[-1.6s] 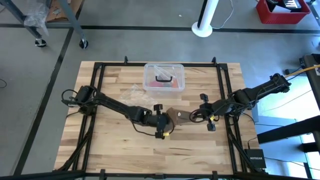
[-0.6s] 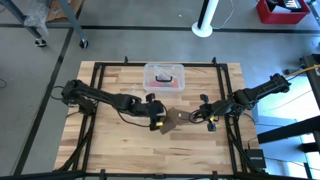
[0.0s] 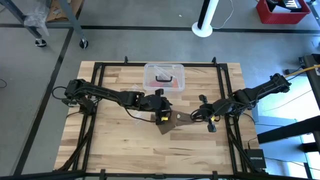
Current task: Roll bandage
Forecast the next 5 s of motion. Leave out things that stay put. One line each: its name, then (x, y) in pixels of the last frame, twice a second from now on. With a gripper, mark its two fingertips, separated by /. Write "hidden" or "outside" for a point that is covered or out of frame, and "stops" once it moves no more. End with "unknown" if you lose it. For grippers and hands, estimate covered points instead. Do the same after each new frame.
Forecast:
brown elastic bandage: (172, 120) (174, 119) (176, 118) (178, 115) (180, 112) (181, 113) (179, 116) (177, 119) stops
robot's left gripper: (172, 107)/(173, 112) (179, 110)/(179, 115) (170, 124)/(170, 124) (170, 130)/(170, 130) (169, 134)/(169, 134) (169, 133)/(169, 134) (168, 127)/(169, 133) (172, 111)/(173, 118) (177, 110)/(177, 116) stops
robot's right gripper: (192, 119)/(192, 118) (191, 119)/(191, 118) (193, 112)/(193, 111) (194, 106)/(194, 105) (195, 99)/(195, 98) (198, 103)/(198, 102) (198, 107)/(198, 107) (196, 110)/(196, 109) (193, 118)/(193, 117) (193, 115)/(193, 115) (191, 116)/(191, 115)

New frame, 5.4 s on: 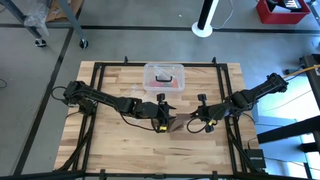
brown elastic bandage: (175, 122) (176, 120) (177, 118) (177, 119) (176, 120) (175, 122) (174, 122) (173, 122) (173, 122) (171, 125) (169, 127)
robot's left gripper: (176, 110)/(176, 117) (176, 106)/(177, 113) (176, 102)/(178, 109) (176, 104)/(178, 110) (176, 106)/(177, 113) (177, 110)/(177, 117) (177, 112)/(177, 117) (178, 112)/(178, 114) (177, 109)/(177, 109) (175, 110)/(175, 110) (167, 118)/(168, 123)
robot's right gripper: (191, 116)/(191, 115) (191, 113)/(191, 112) (193, 111)/(193, 110) (191, 112)/(191, 111) (191, 112)/(191, 111) (188, 115)/(188, 114) (187, 114)/(186, 114) (187, 114)/(187, 113) (189, 115)/(189, 111) (199, 114)/(199, 108) (188, 126)/(187, 121)

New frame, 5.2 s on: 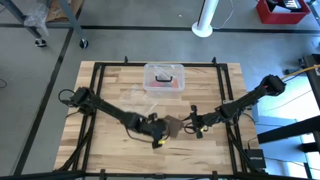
robot's left gripper: (164, 129)/(164, 134) (161, 135)/(162, 140) (152, 130)/(155, 134) (155, 134)/(157, 139) (158, 129)/(159, 135) (158, 130)/(159, 134) (160, 129)/(160, 132) stops
robot's right gripper: (183, 127)/(182, 121) (172, 124)/(172, 119) (173, 136)/(171, 131) (176, 136)/(174, 130) (177, 135)/(175, 130) (178, 134)/(176, 129) (184, 135)/(181, 129) (180, 135)/(178, 128) (177, 133)/(175, 126) (175, 132)/(174, 125) (173, 135)/(171, 129)

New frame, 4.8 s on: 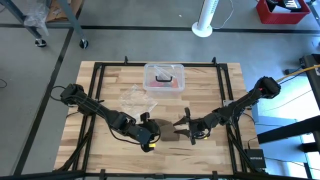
brown elastic bandage: (165, 129) (165, 129) (165, 130) (165, 130) (170, 125) (183, 107) (186, 101) (187, 100) (192, 93) (196, 85) (199, 79)
robot's left gripper: (160, 128)/(161, 131) (160, 128)/(161, 131) (160, 128)/(160, 131) (160, 129)/(160, 132) (160, 117)/(161, 124) (167, 109)/(169, 117) (173, 109)/(176, 115) (180, 110)/(182, 115) (173, 124)/(173, 124) (169, 132)/(169, 134) (158, 129)/(158, 134)
robot's right gripper: (173, 132)/(172, 125) (172, 135)/(170, 128) (170, 137)/(169, 134) (169, 133)/(169, 133) (183, 118)/(183, 118) (199, 100)/(199, 100) (200, 96)/(200, 96) (200, 96)/(200, 96) (215, 81)/(215, 81) (226, 67)/(226, 67) (230, 59)/(230, 59)

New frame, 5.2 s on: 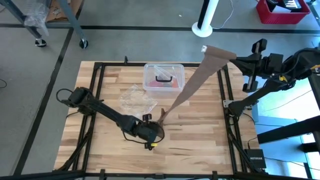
brown elastic bandage: (199, 77) (202, 75) (198, 77) (193, 79) (191, 80) (191, 80) (202, 69) (210, 61) (197, 82) (186, 100) (179, 110)
robot's left gripper: (157, 128)/(157, 134) (157, 128)/(158, 135) (175, 114)/(178, 120) (176, 109)/(179, 114) (167, 106)/(170, 112) (172, 110)/(174, 115) (166, 119)/(166, 119) (163, 122)/(163, 123) (156, 121)/(157, 127) (172, 112)/(174, 119) (173, 108)/(174, 116)
robot's right gripper: (229, 60)/(229, 60) (226, 62)/(227, 61) (222, 64)/(222, 63) (211, 70)/(211, 70) (211, 70)/(212, 70) (211, 70)/(212, 70) (228, 55)/(228, 54) (245, 39)/(246, 39) (228, 56)/(228, 56) (203, 84)/(203, 84) (197, 100)/(197, 99)

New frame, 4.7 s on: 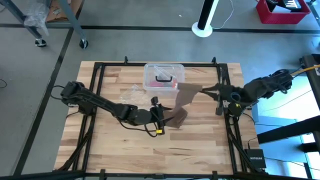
brown elastic bandage: (182, 105) (178, 111) (178, 113) (178, 112) (178, 108) (178, 105) (181, 97) (183, 96) (183, 100) (184, 102) (184, 105)
robot's left gripper: (173, 110)/(174, 117) (174, 106)/(176, 112) (178, 103)/(180, 110) (178, 99)/(179, 99) (175, 88)/(175, 88) (177, 105)/(177, 105) (173, 117)/(173, 119) (169, 103)/(169, 106) (169, 88)/(171, 96) (170, 93)/(171, 97) (164, 109)/(164, 109)
robot's right gripper: (199, 91)/(199, 91) (196, 102)/(196, 102) (196, 106)/(196, 106) (197, 112)/(197, 111) (194, 115)/(194, 114) (193, 106)/(193, 105) (199, 92)/(199, 91) (201, 92)/(201, 92) (200, 96)/(200, 96) (199, 96)/(199, 96) (201, 93)/(201, 93)

